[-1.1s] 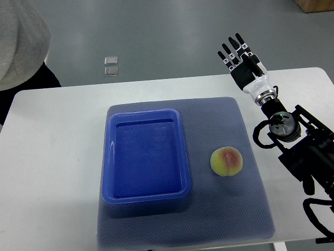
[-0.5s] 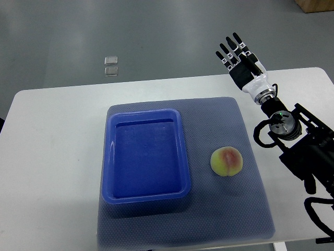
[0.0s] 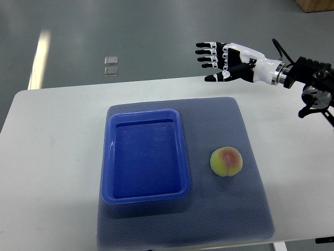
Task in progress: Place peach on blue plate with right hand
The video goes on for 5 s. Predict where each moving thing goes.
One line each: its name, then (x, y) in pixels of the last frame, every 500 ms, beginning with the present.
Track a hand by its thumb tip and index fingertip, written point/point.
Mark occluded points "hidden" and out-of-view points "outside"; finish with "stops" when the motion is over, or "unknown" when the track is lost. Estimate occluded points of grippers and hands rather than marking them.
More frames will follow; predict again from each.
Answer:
yellow-red peach: (226, 162) (226, 162) (226, 162) (226, 161) (224, 160) (207, 134) (186, 101) (147, 124) (141, 141) (147, 143) (148, 144)
right robot hand: (206, 79)/(196, 45) (232, 122)/(201, 94) (235, 153)/(204, 126) (235, 166)/(207, 142) (231, 171)/(208, 150) (213, 147)/(190, 126) (192, 115)/(167, 94) (153, 137)/(132, 118) (143, 133)/(125, 109) (142, 101)/(126, 66) (216, 58)/(203, 29)

